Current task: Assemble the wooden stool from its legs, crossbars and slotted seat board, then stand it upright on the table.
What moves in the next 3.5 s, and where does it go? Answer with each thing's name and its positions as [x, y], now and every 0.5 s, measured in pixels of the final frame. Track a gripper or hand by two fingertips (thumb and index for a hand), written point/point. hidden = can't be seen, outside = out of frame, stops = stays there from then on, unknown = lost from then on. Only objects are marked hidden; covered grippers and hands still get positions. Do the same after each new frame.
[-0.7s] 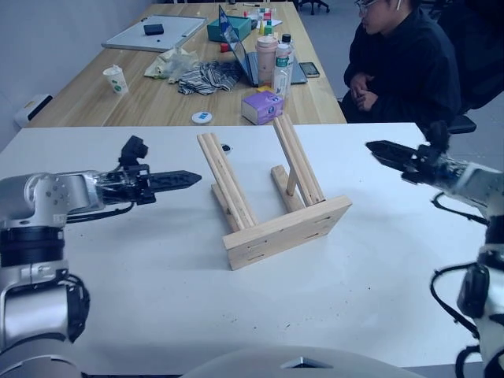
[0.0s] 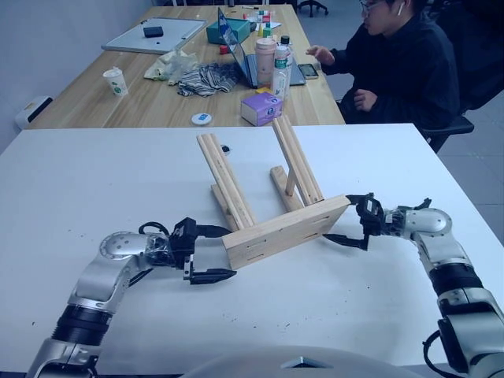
wooden stool: [272, 202] [266, 200] [274, 166] [261, 140] [243, 117] [229, 105] stops
left gripper: [236, 272]/[232, 232] [236, 258]/[228, 232] [239, 176]/[231, 174] [227, 124]/[220, 136] [212, 84]/[206, 108] [179, 78]/[176, 113] [142, 145]/[181, 135] [150, 138]/[194, 133]
right gripper: [323, 235]/[344, 197] [312, 225]/[325, 201] [325, 162]/[332, 161] [352, 130]/[354, 141] [381, 108]/[377, 128] [392, 98]/[390, 126] [422, 152]/[389, 136] [368, 139]/[336, 128]
hand on the left: [310, 53]/[306, 51] [353, 69]/[347, 80] [372, 71]/[366, 85] [371, 73]/[366, 86] [368, 75]/[363, 86] [292, 28]/[287, 24] [278, 39]/[272, 34] [278, 39]/[272, 34]

